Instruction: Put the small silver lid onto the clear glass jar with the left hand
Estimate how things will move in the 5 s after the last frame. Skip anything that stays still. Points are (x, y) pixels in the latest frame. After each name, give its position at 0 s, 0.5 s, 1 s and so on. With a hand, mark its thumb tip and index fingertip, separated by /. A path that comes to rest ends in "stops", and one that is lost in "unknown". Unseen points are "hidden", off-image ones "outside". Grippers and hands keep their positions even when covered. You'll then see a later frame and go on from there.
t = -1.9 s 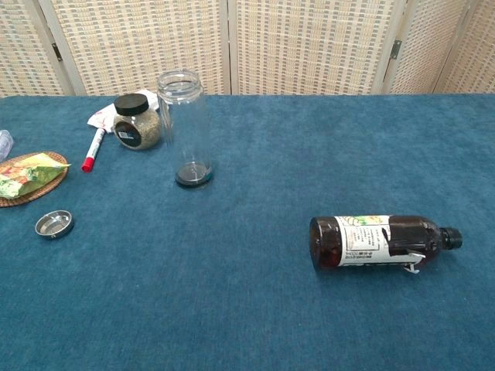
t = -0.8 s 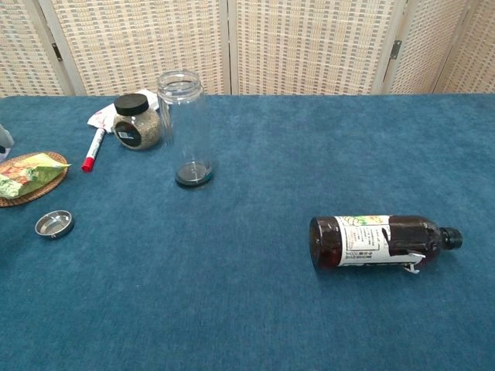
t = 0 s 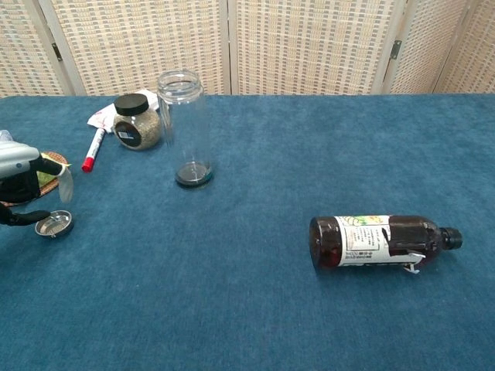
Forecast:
small silver lid: (54, 224) (54, 224) (55, 224) (54, 225) (50, 200) (62, 122) (110, 70) (163, 60) (181, 68) (178, 75) (178, 80)
left robot hand: (49, 213)/(67, 201) (57, 222)/(70, 213) (56, 221)/(57, 216) (55, 221)/(54, 218) (48, 194)/(47, 191) (59, 111)/(57, 107) (110, 56)/(107, 53) (165, 46)/(163, 43) (183, 54)/(181, 52) (179, 63)/(177, 59) (178, 67)/(177, 64)

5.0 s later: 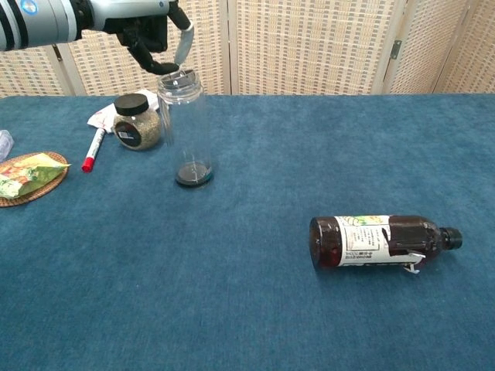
small silver lid: (178, 80) (179, 86) stops
left robot hand: (178, 67)/(177, 64) (182, 66)/(200, 57) (158, 70)/(176, 63) (157, 90)/(181, 79) (157, 94)/(180, 84) (159, 101)/(183, 88) (160, 105)/(182, 89) (158, 108)/(181, 92) (153, 109)/(176, 94) (151, 108)/(172, 94) (148, 96)/(170, 85)

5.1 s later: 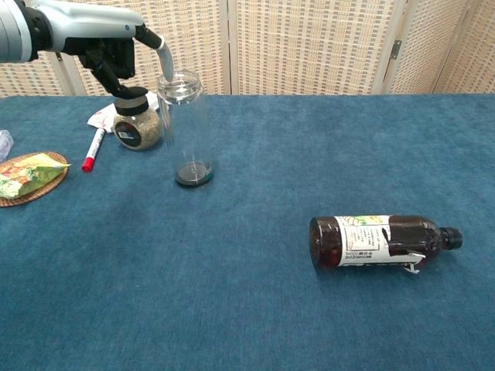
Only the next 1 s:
left robot hand: (147, 90)/(169, 80) (153, 75)/(176, 63) (63, 60)/(85, 39)

